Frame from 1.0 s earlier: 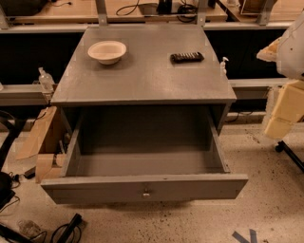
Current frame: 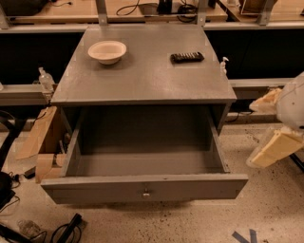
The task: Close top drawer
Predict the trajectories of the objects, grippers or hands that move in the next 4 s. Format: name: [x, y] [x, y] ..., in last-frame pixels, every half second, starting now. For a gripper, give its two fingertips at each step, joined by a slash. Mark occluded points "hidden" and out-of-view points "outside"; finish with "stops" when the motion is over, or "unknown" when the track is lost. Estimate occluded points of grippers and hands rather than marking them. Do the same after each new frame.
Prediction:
grey top drawer: [145, 154] [145, 154] [145, 154] [145, 154] [145, 154] [145, 154] [145, 153] [145, 141] [145, 130]
robot gripper with yellow fingers: [250, 107]/[248, 164] [246, 158]/[242, 178] [235, 197]/[235, 203] [225, 217]/[226, 224] [216, 213]/[217, 220] [206, 209]/[208, 216] [194, 197]/[196, 204] [191, 187]/[192, 193] [188, 174]/[189, 178]

